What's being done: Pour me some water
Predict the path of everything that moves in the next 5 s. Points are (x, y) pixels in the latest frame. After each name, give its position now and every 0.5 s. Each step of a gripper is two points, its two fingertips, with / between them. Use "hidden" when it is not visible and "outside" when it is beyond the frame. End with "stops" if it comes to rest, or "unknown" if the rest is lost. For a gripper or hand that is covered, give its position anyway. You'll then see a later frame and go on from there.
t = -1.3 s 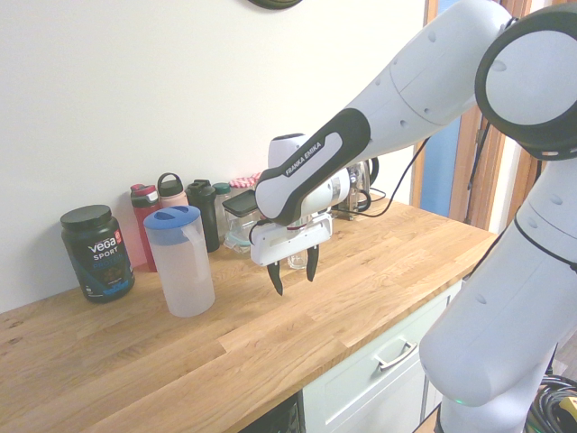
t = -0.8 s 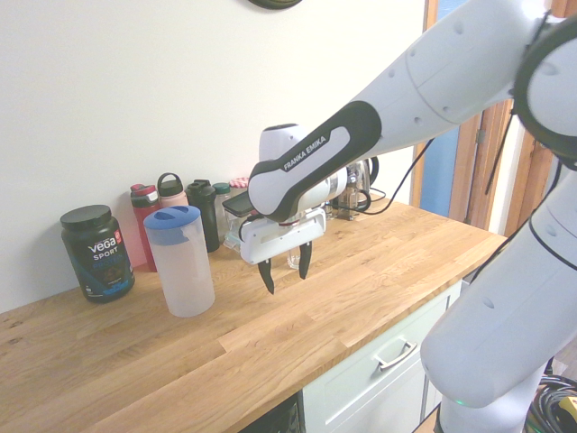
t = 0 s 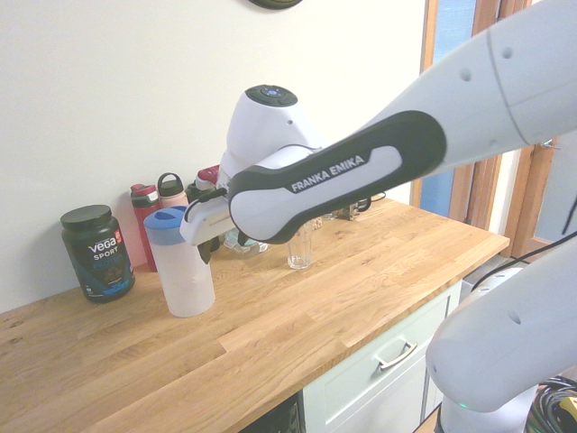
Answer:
translucent pitcher with blue lid: (180, 261) (180, 261) (180, 260) (181, 259) (210, 259) (239, 258) (272, 257) (329, 247) (340, 230) (348, 213) (348, 206)
robot gripper: (206, 263)/(242, 246) (183, 260)/(219, 243) (176, 259)/(203, 244) (186, 259)/(194, 253) (222, 253)/(229, 248) (257, 247)/(264, 243) (296, 241)/(302, 237) (356, 229)/(360, 226) (363, 213)/(367, 210) (366, 196)/(369, 193) (362, 190)/(365, 187)

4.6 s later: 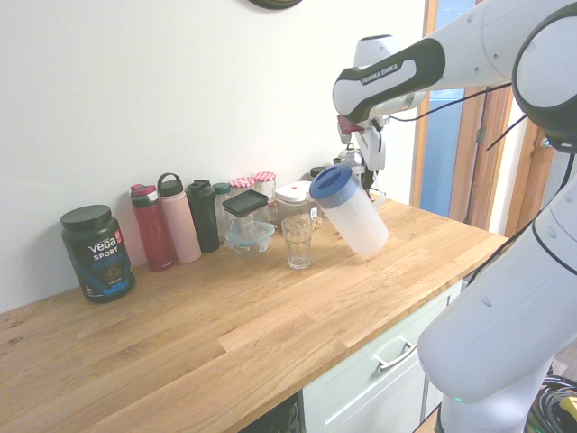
translucent pitcher with blue lid: (350, 209) (347, 205) (343, 202) (343, 201) (346, 201) (349, 200) (349, 208) (349, 218) (309, 237) (249, 252) (215, 256)
robot gripper: (367, 193)/(370, 189) (361, 190)/(364, 186) (356, 186)/(360, 183) (358, 185)/(362, 181) (365, 184)/(368, 181) (371, 184)/(375, 181) (372, 193)/(377, 190) (372, 205)/(378, 202) (332, 226)/(338, 222) (263, 249)/(270, 245) (225, 252)/(232, 248)

